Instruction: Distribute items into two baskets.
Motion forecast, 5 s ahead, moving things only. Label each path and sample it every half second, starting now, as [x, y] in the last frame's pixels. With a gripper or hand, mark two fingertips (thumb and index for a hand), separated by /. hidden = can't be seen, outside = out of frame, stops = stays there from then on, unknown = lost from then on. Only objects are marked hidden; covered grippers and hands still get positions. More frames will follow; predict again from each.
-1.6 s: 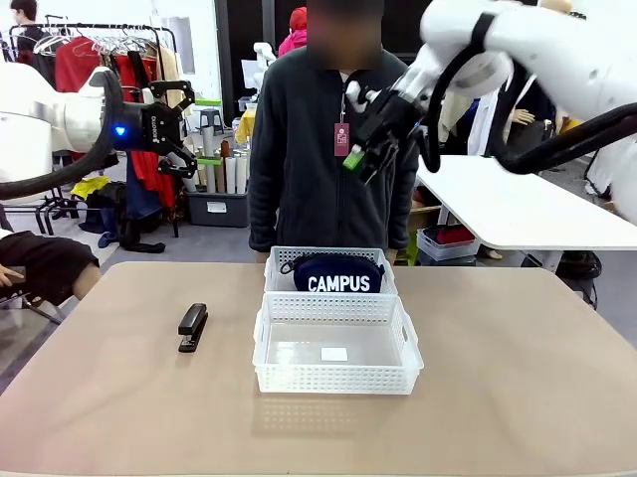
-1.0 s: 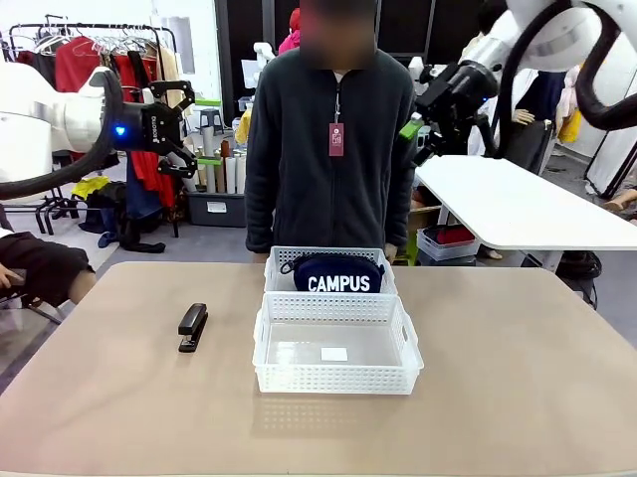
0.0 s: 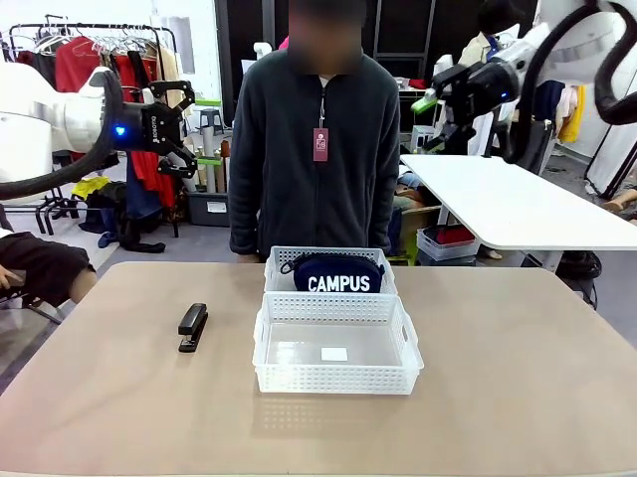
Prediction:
hand on the left: [258, 273]/[252, 282] [257, 273]/[251, 282] [257, 273]/[251, 282] [257, 267]/[252, 276] [258, 242]/[256, 249] [247, 227]/[245, 238] [235, 236]/[224, 254] [223, 245]/[203, 270] [228, 246]/[208, 272] [235, 245]/[215, 271] [240, 244]/[219, 270]
robot's left gripper: [220, 107]/[221, 158] [220, 107]/[221, 158] [220, 107]/[221, 158] [220, 107]/[221, 158] [220, 107]/[221, 158] [220, 107]/[221, 158] [220, 107]/[221, 158] [220, 107]/[221, 158] [221, 116]/[217, 166] [212, 161]/[189, 195] [199, 182]/[168, 203]
robot's right gripper: [424, 149]/[414, 110] [447, 126]/[445, 79] [456, 140]/[459, 93] [462, 148]/[464, 102] stops

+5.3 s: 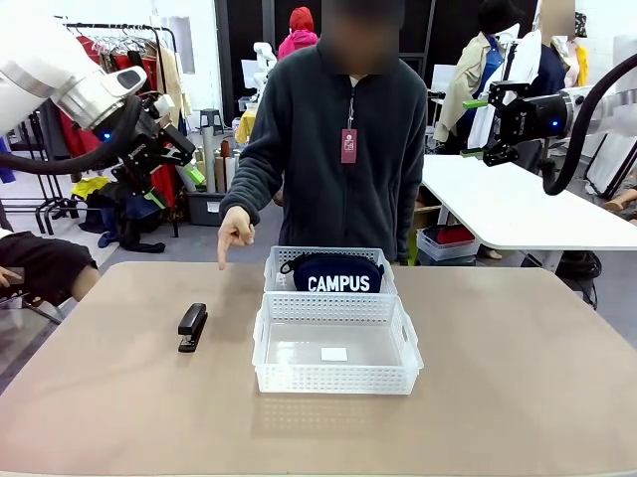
black stapler: [193, 327] [193, 327] [193, 327] [193, 327] [193, 327] [193, 327] [193, 327] [193, 327] [193, 327] [188, 328] [171, 300]
hand on the left: [242, 242]/[221, 269] [243, 244]/[222, 272] [241, 245]/[221, 275] [240, 246]/[220, 275] [240, 246]/[220, 274] [241, 248]/[220, 274] [243, 250]/[222, 273] [245, 252]/[223, 272] [246, 252]/[224, 274] [247, 251]/[222, 275] [258, 247]/[239, 267]
robot's left gripper: [200, 182]/[168, 203] [197, 194]/[160, 208] [209, 248]/[166, 248] [216, 287]/[176, 281] [217, 294]/[176, 288] [210, 300]/[169, 294] [213, 316]/[173, 311] [210, 318]/[168, 313] [207, 318]/[165, 314] [199, 322]/[173, 320] [191, 323]/[177, 322]

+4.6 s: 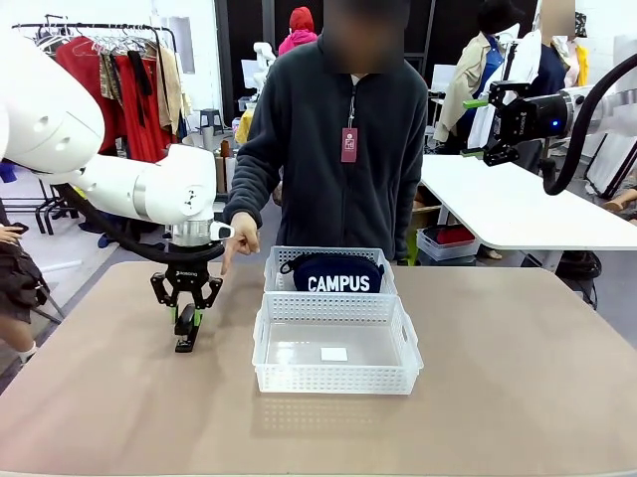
black stapler: [187, 328] [166, 294] [146, 259] [135, 215] [140, 167] [141, 161] [141, 159] [141, 159] [141, 159] [155, 152] [171, 142]
hand on the left: [247, 250]/[222, 275] [260, 246]/[243, 265] [274, 242]/[264, 255] [277, 250]/[272, 259] [266, 272]/[261, 281] [260, 272]/[254, 280] [259, 245]/[256, 255] [275, 220]/[273, 235] [288, 256]/[286, 285] [292, 264]/[290, 295] [293, 260]/[291, 291]
robot's left gripper: [196, 323]/[175, 321] [190, 322]/[176, 321] [168, 278]/[153, 278] [135, 207]/[119, 206] [149, 159]/[133, 161] [150, 153]/[134, 155] [150, 153]/[134, 155] [150, 153]/[134, 155] [150, 153]/[134, 155] [150, 153]/[134, 155] [163, 146]/[148, 146]

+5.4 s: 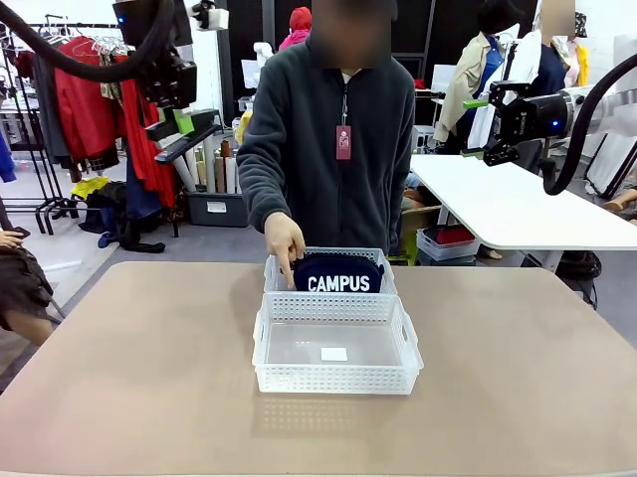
black stapler: [184, 135] [222, 132] [246, 130] [270, 149] [317, 209] [348, 266] [350, 280] [350, 291] [348, 318] [347, 337] [342, 343]
robot's left gripper: [186, 132]/[175, 130] [233, 125]/[227, 120] [247, 130]/[242, 124] [260, 144]/[255, 138] [330, 208]/[328, 201] [350, 272]/[350, 263] [347, 279]/[348, 270] [346, 286]/[347, 277] [349, 322]/[348, 313] [347, 340]/[345, 330] [344, 345]/[341, 336]

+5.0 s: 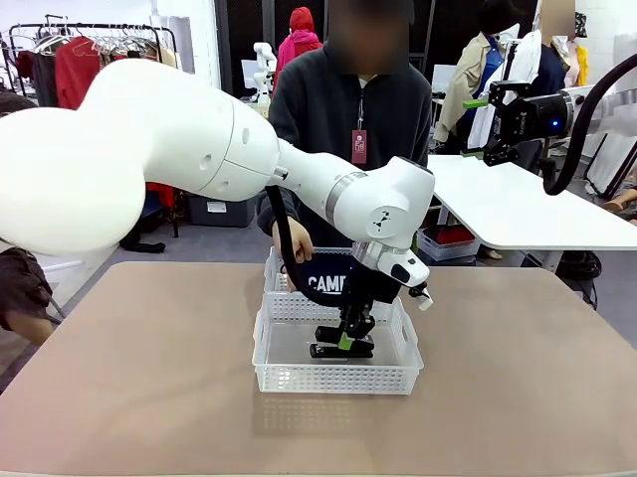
hand on the left: [301, 259]/[292, 292] [302, 247]/[296, 277] [302, 223]/[298, 240] [286, 240]/[281, 250] outside outside outside outside outside outside outside
robot's left gripper: [344, 345]/[341, 336] [343, 347]/[341, 337] [343, 348]/[337, 325] [344, 338]/[334, 311] [345, 337]/[336, 311] [345, 339]/[336, 312] [352, 334]/[337, 313] [328, 305]/[305, 298] [281, 276]/[254, 286] [279, 277]/[251, 288] [270, 261]/[241, 278]

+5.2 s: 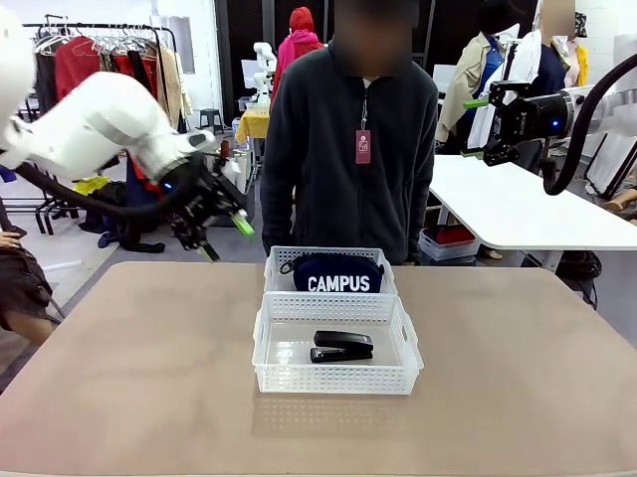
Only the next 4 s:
robot's left gripper: [246, 233]/[217, 258] [207, 168]/[189, 209] [192, 123]/[184, 171] [189, 106]/[186, 155] stops

